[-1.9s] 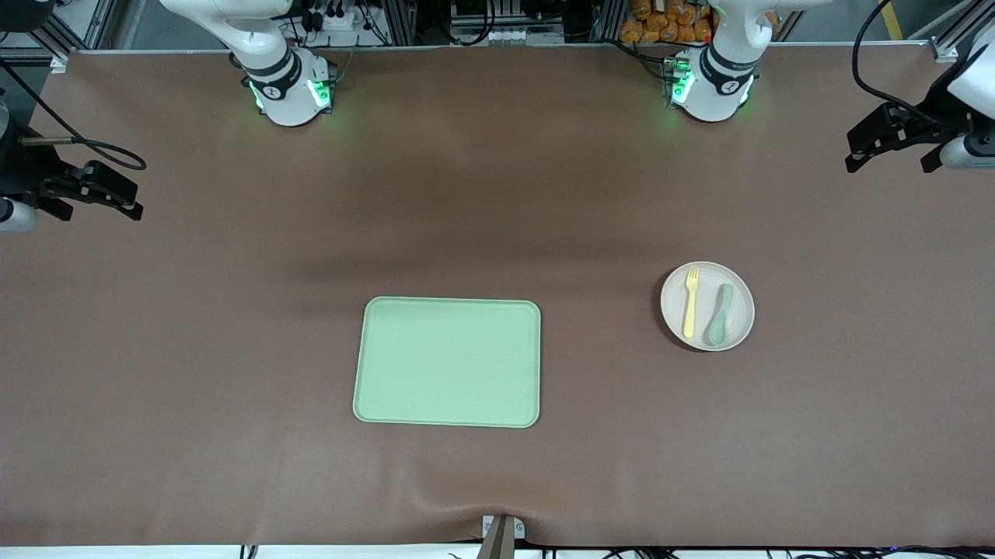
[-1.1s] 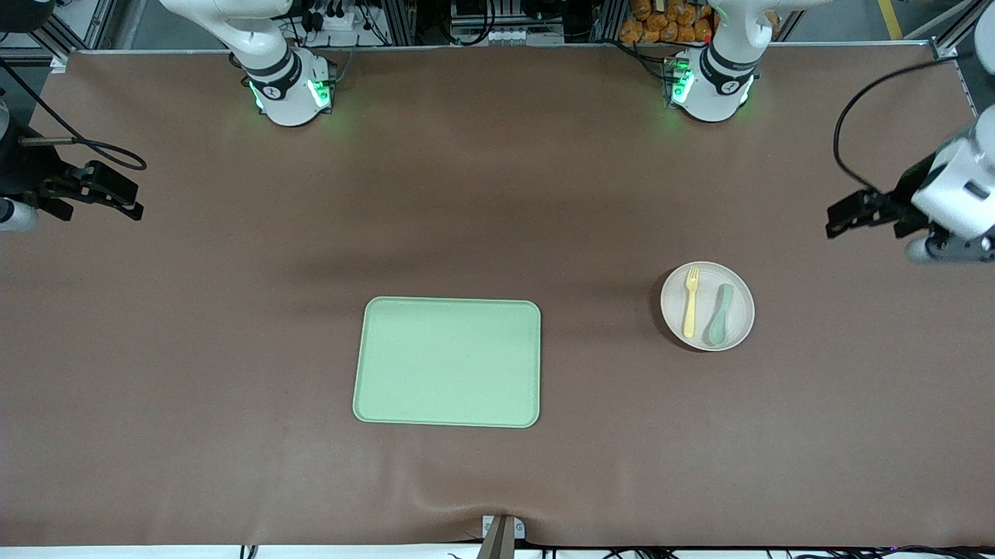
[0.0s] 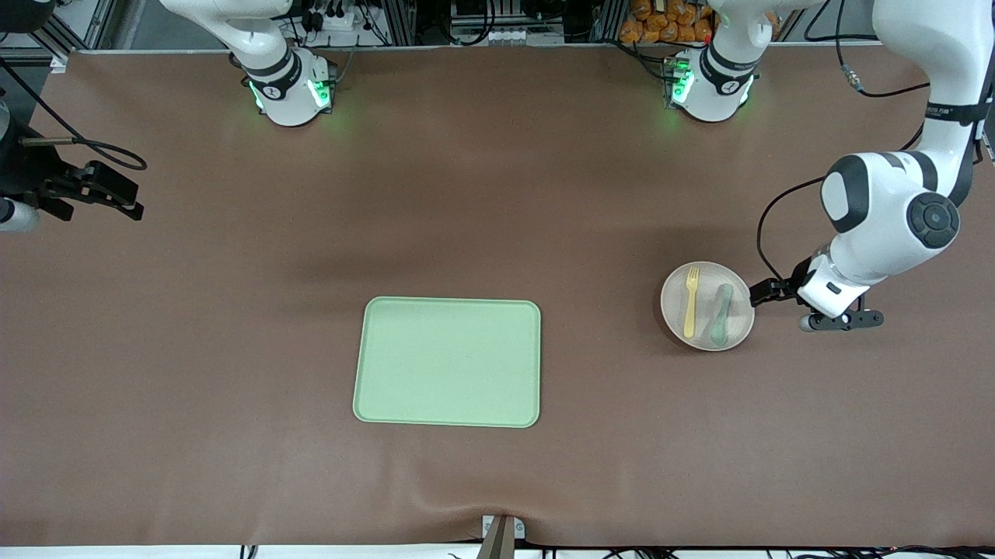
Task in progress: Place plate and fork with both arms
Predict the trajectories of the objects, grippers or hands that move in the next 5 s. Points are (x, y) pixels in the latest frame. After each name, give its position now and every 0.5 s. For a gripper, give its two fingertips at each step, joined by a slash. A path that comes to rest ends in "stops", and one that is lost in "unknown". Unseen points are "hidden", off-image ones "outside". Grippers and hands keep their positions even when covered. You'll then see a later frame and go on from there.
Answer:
round beige plate: (707, 306) (707, 306) (707, 306) (707, 306) (707, 306) (705, 311) (703, 315) (695, 319) (657, 324) (589, 325) (518, 323)
yellow fork: (690, 301) (690, 301) (690, 301) (690, 301) (690, 302) (689, 308) (688, 314) (681, 319) (643, 322) (577, 323) (507, 320)
gray-green spoon: (720, 315) (720, 315) (720, 315) (720, 315) (720, 316) (719, 319) (718, 322) (710, 326) (672, 332) (606, 334) (535, 332)
robot's left gripper: (754, 303)/(796, 300) (748, 305)/(781, 301) (739, 305)/(766, 300) (743, 306)/(765, 300) (741, 306)/(757, 302) (739, 305)/(751, 302) (743, 305)/(746, 305) (735, 307)/(737, 307) (701, 317)/(703, 317) (631, 317)/(633, 316) (559, 315)/(561, 315)

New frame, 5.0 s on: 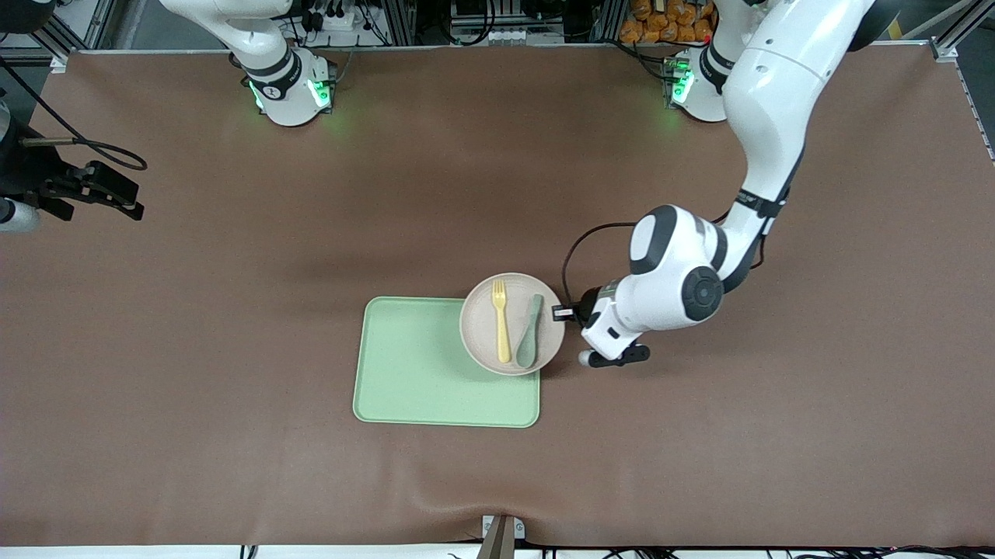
round beige plate: (512, 323) (486, 338) (477, 345) (472, 350) stops
yellow fork: (501, 320) (475, 334) (469, 342) (464, 347) stops
gray-green spoon: (529, 332) (502, 345) (494, 353) (488, 358) stops
robot's left gripper: (555, 315)/(557, 315) (526, 328)/(528, 328) (516, 336)/(518, 336) (513, 341)/(515, 341) (501, 340)/(525, 337) (528, 307)/(575, 303) (685, 251)/(742, 243) (791, 223)/(850, 215) (803, 218)/(863, 214) (823, 214)/(886, 209) (822, 212)/(885, 207)
robot's right gripper: (74, 214)/(139, 214) (74, 214)/(139, 214) (74, 214)/(139, 214) (74, 214)/(139, 214) (74, 214)/(139, 214) (75, 215)/(140, 214) (125, 235)/(187, 228) (215, 285)/(272, 277) (324, 332)/(377, 329) (396, 348)/(444, 347) (409, 354)/(453, 353)

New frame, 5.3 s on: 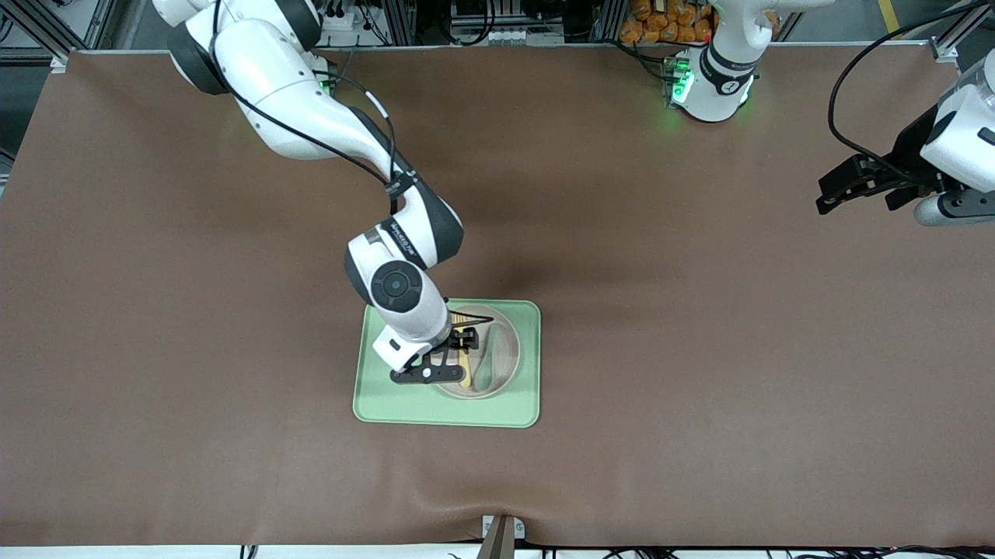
yellow fork: (462, 348) (462, 348) (462, 348) (462, 348) (459, 350) (434, 360) (400, 366) stops
robot's right gripper: (424, 351)/(463, 350) (439, 348)/(470, 346) (449, 347)/(473, 346) (449, 348)/(469, 346) (453, 349)/(460, 349) (426, 359)/(433, 359) (389, 366)/(396, 366) (391, 364)/(398, 364) (369, 363)/(399, 363) (298, 367)/(347, 371) (214, 344)/(269, 354)

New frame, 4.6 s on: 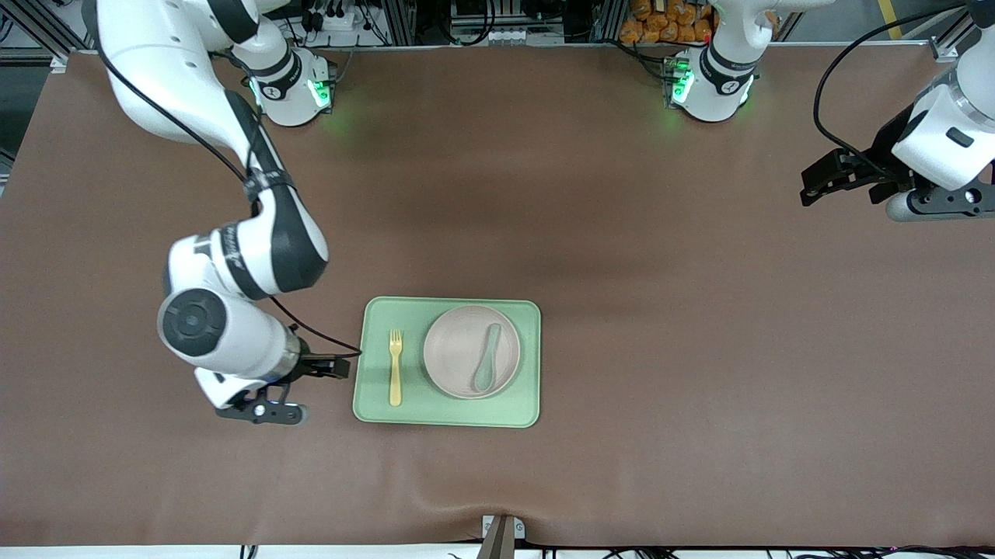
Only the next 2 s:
robot's right gripper: (288, 368)/(338, 373) (197, 340)/(252, 351) (105, 300)/(167, 305) (87, 234)/(149, 237) (97, 212)/(158, 214)

